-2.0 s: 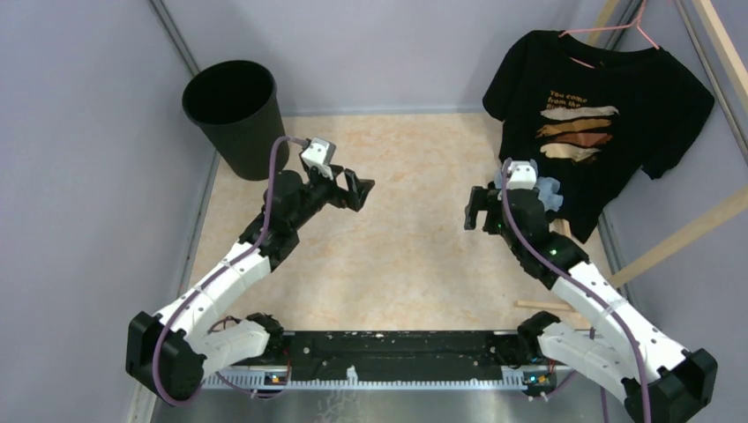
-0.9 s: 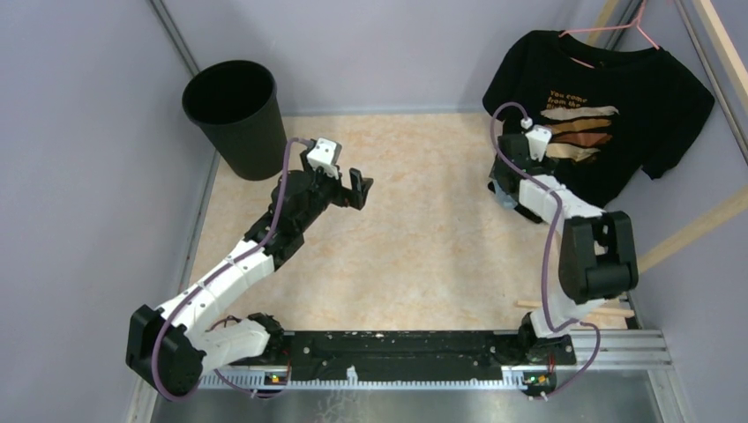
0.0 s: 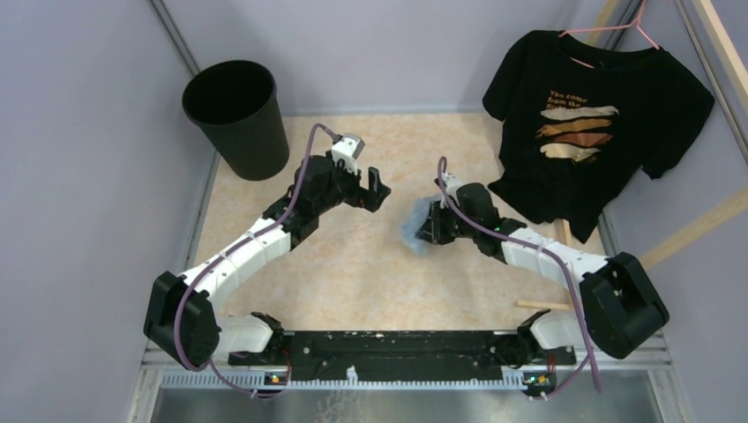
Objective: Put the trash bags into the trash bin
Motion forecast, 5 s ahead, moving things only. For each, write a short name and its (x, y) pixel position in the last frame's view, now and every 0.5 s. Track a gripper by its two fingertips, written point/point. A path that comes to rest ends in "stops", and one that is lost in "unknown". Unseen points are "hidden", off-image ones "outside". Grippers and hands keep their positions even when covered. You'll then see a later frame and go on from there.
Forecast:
light blue trash bag: (424, 224) (412, 241) (414, 238) (417, 229) (416, 225) (406, 216) (401, 212) (403, 214) (414, 215) (425, 208) (416, 195)
robot's left gripper: (362, 177)/(389, 189) (375, 193)/(401, 200) (391, 217)/(413, 220) (399, 221)/(400, 221) (405, 205)/(405, 205) (397, 196)/(397, 196) (396, 196)/(396, 196) (397, 197)/(397, 197) (382, 194)/(395, 191) (398, 188)/(412, 201) (395, 200)/(411, 206)
robot's right gripper: (416, 234)/(419, 233) (425, 226)/(450, 220) (437, 223)/(453, 223) (460, 212)/(460, 212) (470, 219)/(472, 219) (434, 218)/(456, 210) (375, 260)/(394, 237) (381, 237)/(382, 235) (433, 200)/(433, 200) (432, 175)/(432, 174) (435, 170)/(435, 170)

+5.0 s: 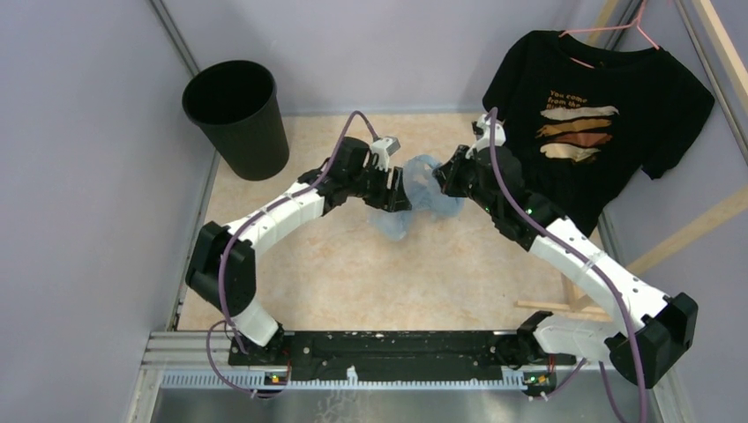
light blue trash bag: (416, 195) (406, 193) (399, 196) (377, 193) (376, 220) (398, 234) (425, 256) (433, 269) (422, 269) (414, 266) (408, 253)
robot's left gripper: (395, 201)/(410, 206) (375, 185)/(376, 186) (377, 189)/(380, 189) (368, 183)/(368, 183) (349, 196)/(349, 196) (393, 218)/(429, 224) (409, 236)/(440, 245) (410, 268)/(439, 284) (409, 286)/(431, 305) (403, 282)/(426, 301) (398, 288)/(399, 289)
robot's right gripper: (435, 170)/(436, 170) (461, 172)/(461, 172) (427, 199)/(427, 199) (416, 199)/(416, 199) (377, 260)/(377, 260) (437, 238)/(437, 238) (462, 245)/(463, 245) (458, 249)/(459, 249) stops

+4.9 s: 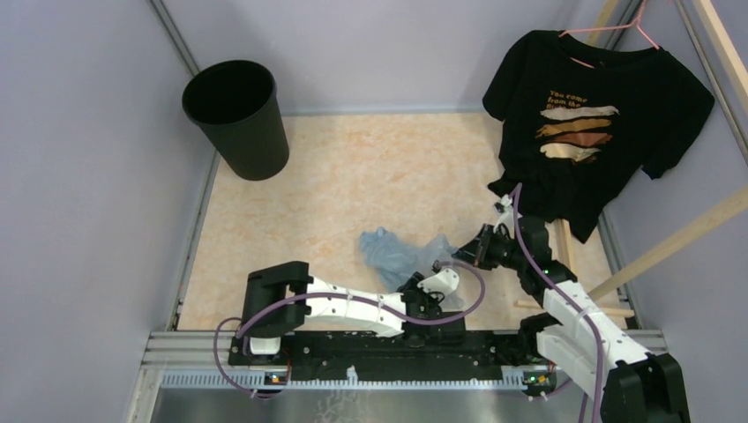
light blue trash bag: (410, 262) (403, 230) (412, 225) (406, 232) (395, 232) (386, 229) (375, 222) (375, 224) (382, 231) (384, 236) (384, 238)
robot's left gripper: (400, 287)/(408, 292) (372, 262)/(372, 262) (365, 228)/(365, 228) (354, 240)/(354, 240) (354, 250)/(354, 250) (356, 251)/(356, 251) (353, 252)/(353, 252) (348, 256)/(348, 256) (353, 270)/(353, 270) (352, 273)/(352, 273) (353, 280)/(353, 280)
robot's right gripper: (454, 253)/(454, 253) (471, 228)/(471, 228) (478, 227)/(479, 227) (482, 222)/(494, 223) (433, 246)/(451, 232) (377, 243)/(385, 239) (355, 236)/(358, 236) (403, 220)/(410, 219) (433, 202)/(466, 197) (420, 179)/(447, 168) (414, 186)/(432, 167)

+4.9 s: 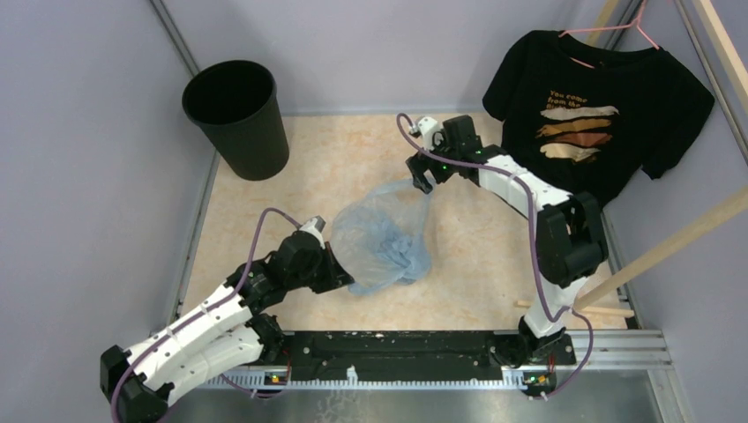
light blue trash bag: (383, 238) (385, 238) (393, 239) (397, 244) (395, 247) (392, 249) (381, 179) (365, 90) (369, 167) (403, 77) (391, 121)
robot's left gripper: (352, 280)/(352, 280) (353, 280)/(353, 280) (350, 274)/(355, 272) (342, 285)/(363, 275) (347, 287)/(365, 278) (352, 288)/(352, 288) (346, 236)/(346, 236) (310, 130)/(310, 130) (334, 190)/(334, 190) (293, 142)/(293, 142) (331, 225)/(331, 225)
robot's right gripper: (414, 185)/(434, 165) (410, 179)/(411, 177) (447, 177)/(447, 177) (449, 193)/(450, 193) (450, 193)/(450, 193) (448, 193)/(449, 193) (436, 187)/(436, 187) (445, 100)/(445, 100) (412, 185)/(412, 185) (500, 132)/(501, 132) (432, 210)/(433, 210)

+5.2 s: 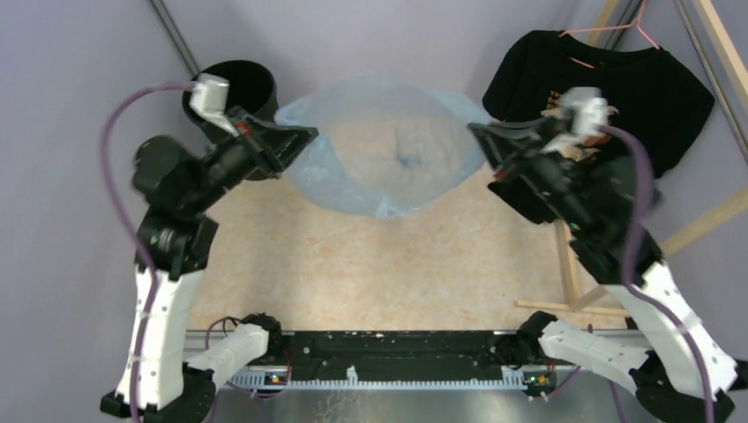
light blue trash bag: (383, 147) (364, 129) (367, 169) (369, 119) (371, 199) (367, 203) (364, 213) (369, 219) (368, 218) (368, 212) (383, 210)
robot's left gripper: (314, 130)/(314, 130) (332, 228)/(332, 228) (308, 155)/(308, 155) (315, 234)/(315, 234) (302, 188)/(302, 188) (310, 194)/(310, 194) (377, 210)/(377, 210) (368, 203)/(368, 203) (367, 208)/(367, 208) (363, 207)/(372, 209) (301, 196)/(336, 195)
robot's right gripper: (470, 123)/(470, 122) (428, 206)/(428, 206) (450, 150)/(450, 149) (435, 206)/(435, 206) (451, 173)/(452, 173) (446, 196)/(446, 196) (372, 213)/(372, 213) (368, 214)/(371, 210) (363, 221)/(372, 208) (359, 222)/(360, 221) (410, 214)/(410, 214)

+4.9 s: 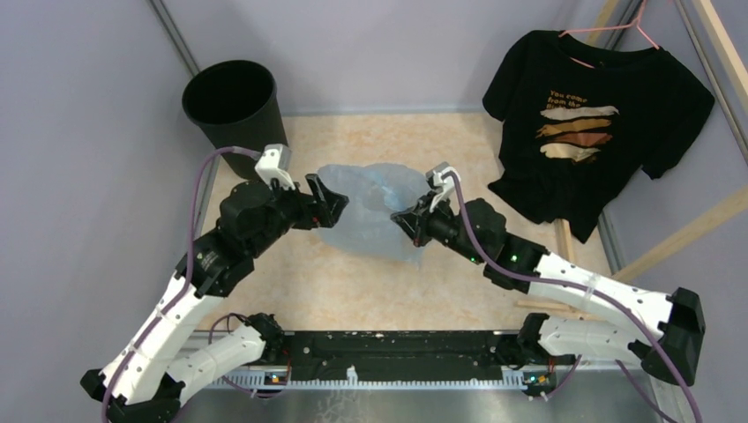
light blue trash bag: (373, 210) (424, 210) (476, 210) (477, 214) (475, 214) (473, 214) (474, 213) (475, 213) (478, 214) (514, 211) (541, 211)
black trash bin: (237, 118) (237, 118) (237, 118) (237, 118) (237, 118) (225, 139) (276, 160) (321, 176) (358, 188) (363, 189) (365, 189)
robot's left gripper: (315, 197)/(346, 198) (288, 173)/(326, 169) (257, 93)/(294, 86) (253, 95)/(283, 97) (255, 105)/(275, 108) (266, 113)/(269, 113) (309, 142)/(311, 142) (375, 190)/(377, 191) (395, 200)/(397, 201) (386, 196)/(407, 212) (336, 173)/(369, 191)
robot's right gripper: (392, 214)/(392, 214) (457, 208)/(457, 208) (465, 214)/(465, 214) (458, 216)/(458, 216) (456, 218)/(456, 218) (453, 222)/(454, 222) (454, 221)/(454, 221) (482, 200)/(483, 200) (508, 193)/(508, 193) (540, 186)/(541, 186) (541, 186)/(541, 186)

